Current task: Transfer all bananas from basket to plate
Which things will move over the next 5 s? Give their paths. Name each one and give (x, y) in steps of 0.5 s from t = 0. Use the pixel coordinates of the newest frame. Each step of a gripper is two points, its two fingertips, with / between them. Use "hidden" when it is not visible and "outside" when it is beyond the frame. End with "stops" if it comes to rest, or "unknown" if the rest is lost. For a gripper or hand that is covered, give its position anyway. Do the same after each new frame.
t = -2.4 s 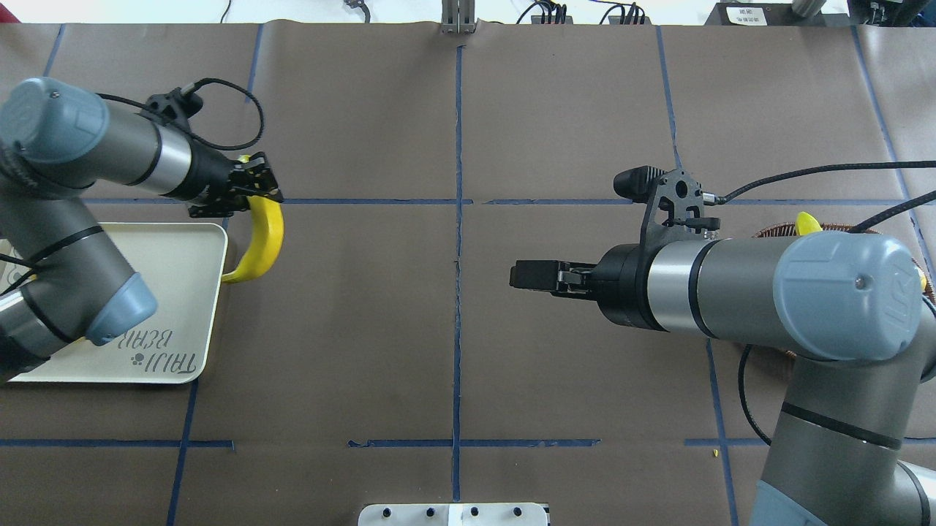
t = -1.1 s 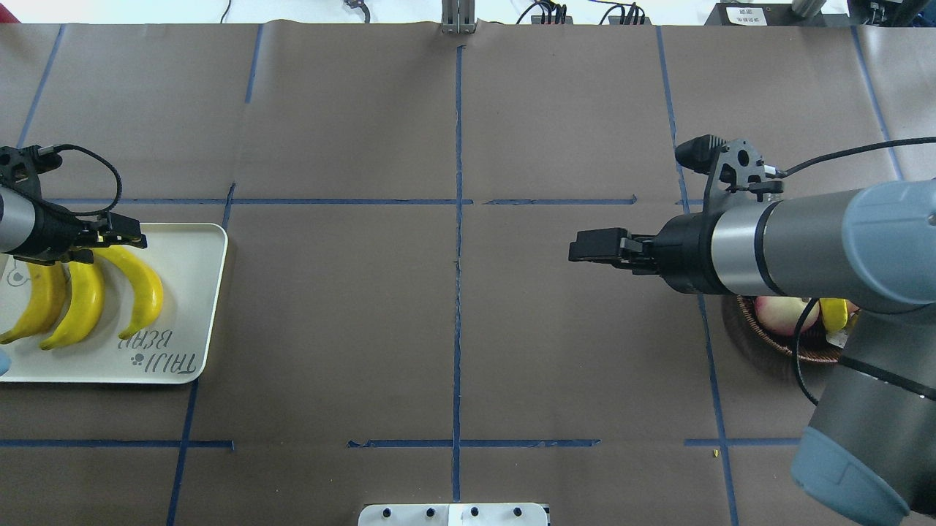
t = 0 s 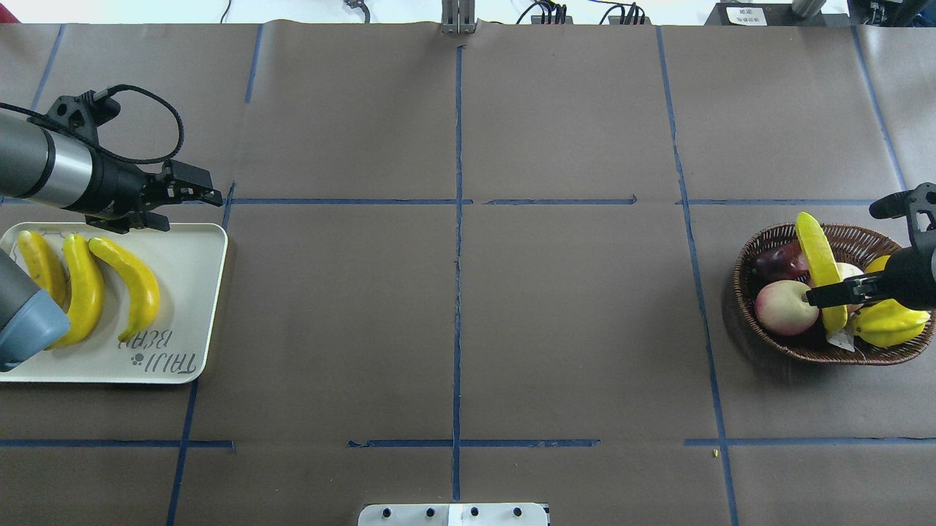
bright yellow banana: (823, 270) (823, 270) (823, 270) (826, 270) (833, 269) (842, 260) (851, 249) (800, 212) (731, 184) (583, 236) (515, 271)
robot's left gripper: (170, 223)/(219, 201) (174, 222)/(223, 200) (175, 221)/(224, 199) (175, 221)/(224, 199) (175, 221)/(224, 199) (175, 222)/(224, 200) (178, 221)/(226, 198) (206, 211)/(253, 184) (249, 200)/(295, 166) (337, 199)/(381, 155) (417, 210)/(462, 165)
robot's right gripper: (807, 297)/(863, 286) (821, 298)/(871, 286) (813, 293)/(861, 282) (815, 294)/(861, 284) (822, 291)/(856, 284) (827, 287)/(851, 282) (841, 267)/(864, 264) (817, 223)/(837, 225) (713, 191)/(727, 201) (564, 245)/(579, 254) (502, 285)/(518, 292)

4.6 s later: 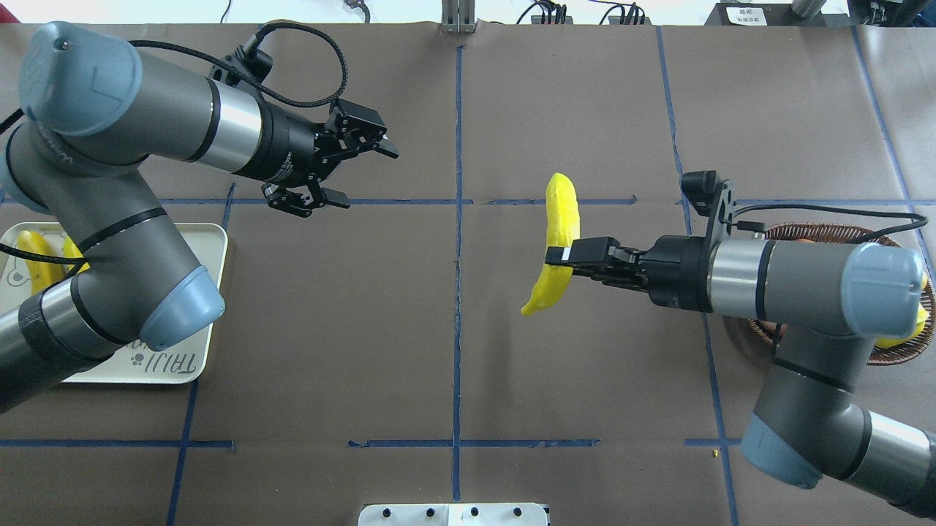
bright yellow banana: (557, 245) (512, 273) (504, 281) (503, 284) (501, 284) (502, 283) (502, 271) (453, 242) (331, 222) (207, 264) (163, 280)
robot's left gripper: (351, 200)/(395, 155) (429, 213)/(474, 169) (468, 233)/(514, 192) (487, 260)/(535, 221) (497, 270)/(538, 238) (510, 260)/(530, 244) (507, 248)/(524, 234) (462, 211)/(477, 197) (337, 200)/(352, 188) (213, 237)/(232, 229) (164, 256)/(184, 250)
robot's right gripper: (546, 256)/(560, 264) (500, 288)/(515, 294) (491, 296)/(507, 302) (489, 295)/(505, 302) (487, 294)/(503, 301) (487, 297)/(504, 304) (490, 292)/(525, 307) (538, 299)/(572, 314) (660, 246)/(692, 263) (758, 226)/(803, 228) (827, 212)/(879, 206)

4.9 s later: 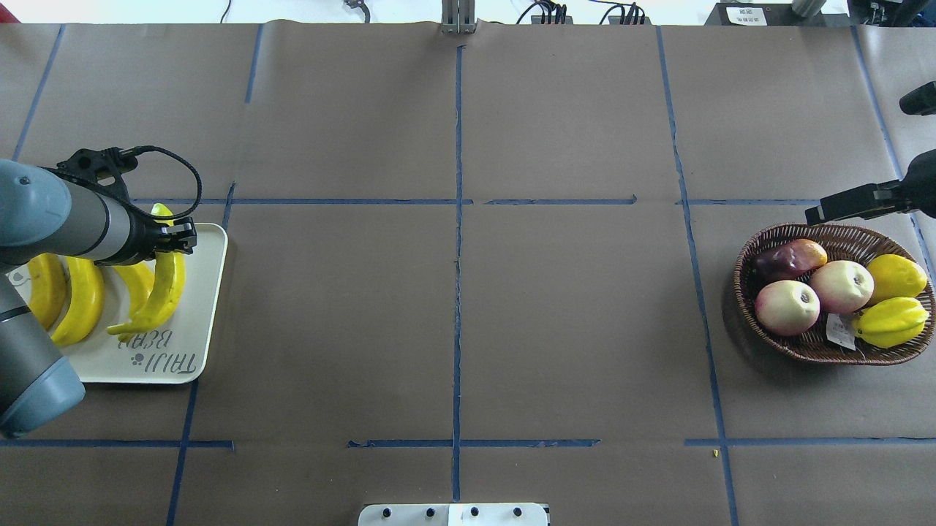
robot's left gripper: (169, 254)/(189, 248) (148, 259)/(187, 249) (118, 236)/(177, 224) (6, 173)/(72, 177) outside outside outside outside outside stops
robot's right gripper: (810, 217)/(861, 211) (857, 197)/(912, 196) (894, 181)/outside outside outside outside outside outside outside outside outside

